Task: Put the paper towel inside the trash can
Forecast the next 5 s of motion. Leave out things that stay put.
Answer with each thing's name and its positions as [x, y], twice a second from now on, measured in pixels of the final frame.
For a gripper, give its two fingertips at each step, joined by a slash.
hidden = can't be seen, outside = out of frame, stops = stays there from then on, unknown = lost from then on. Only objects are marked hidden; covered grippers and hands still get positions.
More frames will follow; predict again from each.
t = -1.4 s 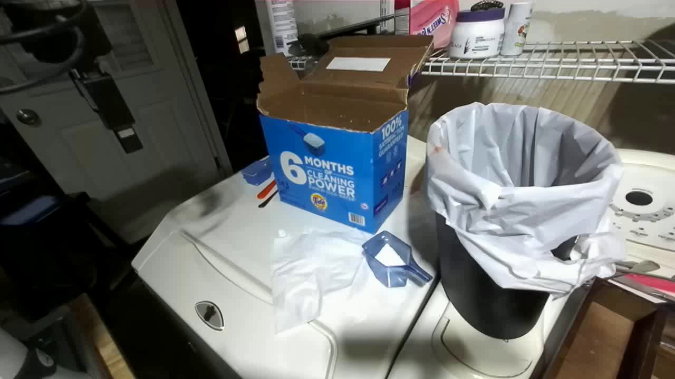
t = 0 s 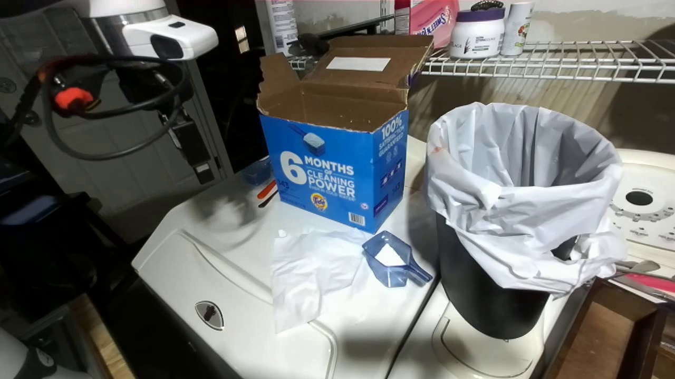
white paper towel: [314, 274] [314, 274] [314, 274] [314, 274] [314, 274] [314, 274] [314, 274] [314, 274] [315, 272] [316, 268] [315, 250]
gripper: [206, 181]/[191, 159] [218, 202]/[204, 178] [219, 208]/[204, 183] [224, 208]/[209, 185] [261, 235]/[245, 211] [284, 267]/[273, 240] [314, 276]/[303, 247] [321, 281]/[312, 259] [318, 274]/[316, 268] [321, 267]/[321, 266] [313, 242]/[313, 242]

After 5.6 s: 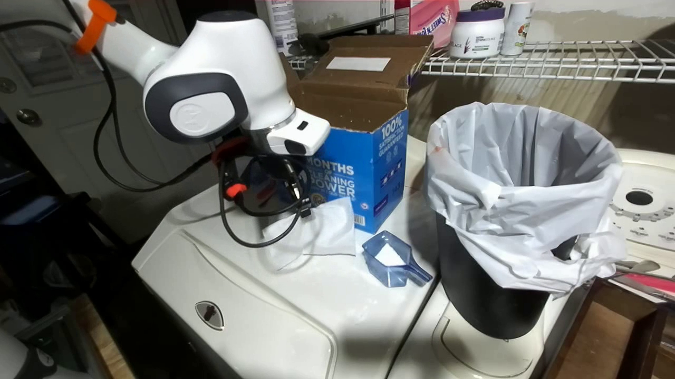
white paper towel: [310, 228] [303, 220] [295, 212] [286, 211] [280, 215] [276, 229] [279, 236] stops
gripper: [306, 216]/[306, 216] [302, 200]/[302, 200] [293, 193]/[293, 193] [284, 190]/[284, 189] [276, 194]/[276, 194] [273, 211]/[273, 210] [276, 225]/[274, 220] [280, 235]/[273, 216] [281, 241]/[271, 215] [282, 247]/[271, 225] [283, 244]/[277, 232]

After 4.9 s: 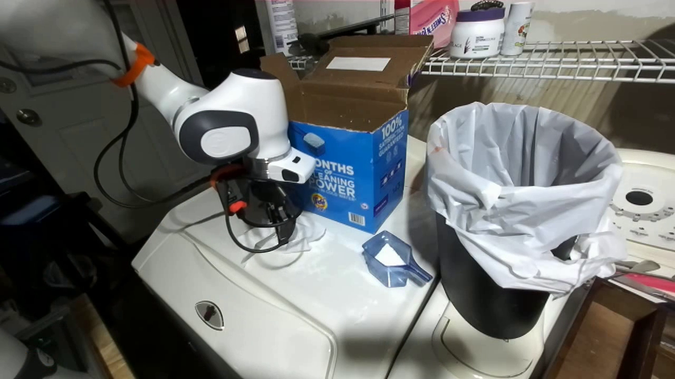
white paper towel: [283, 238] [282, 234] [282, 233] [291, 223] [297, 213] [299, 206] [301, 192] [303, 179] [320, 142] [354, 89] [389, 72]
gripper: [283, 245]/[276, 232] [282, 238]/[281, 237] [283, 238]/[282, 236] [293, 228]/[292, 227] [298, 218]/[297, 217] [298, 215]/[298, 214] [298, 214]/[298, 213] [297, 198]/[297, 197] [323, 153]/[322, 152] [370, 78]/[369, 77] [371, 94]/[370, 93]

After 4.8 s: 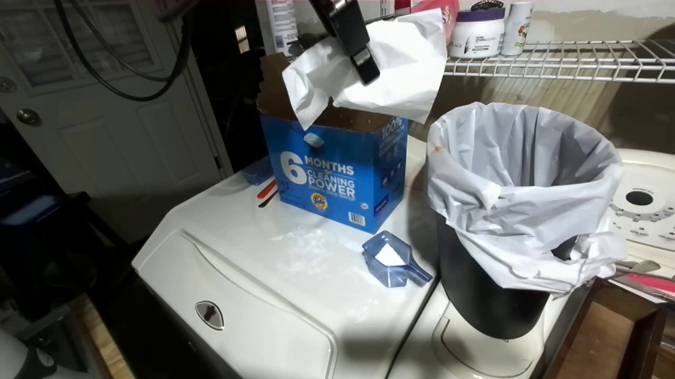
white paper towel: [370, 69] [417, 75] [464, 82] [507, 87] [533, 88] [547, 98] [535, 125] [524, 152] [517, 168] hidden hidden
gripper: [374, 78]/[373, 77] [400, 111]/[400, 110] [453, 93]/[451, 92] [502, 100]/[500, 99] [533, 93]/[531, 91] [543, 94]/[523, 80] [540, 96]/[502, 69] [527, 97]/[493, 65] [557, 76]/[517, 45] [561, 48]/[515, 28] outside

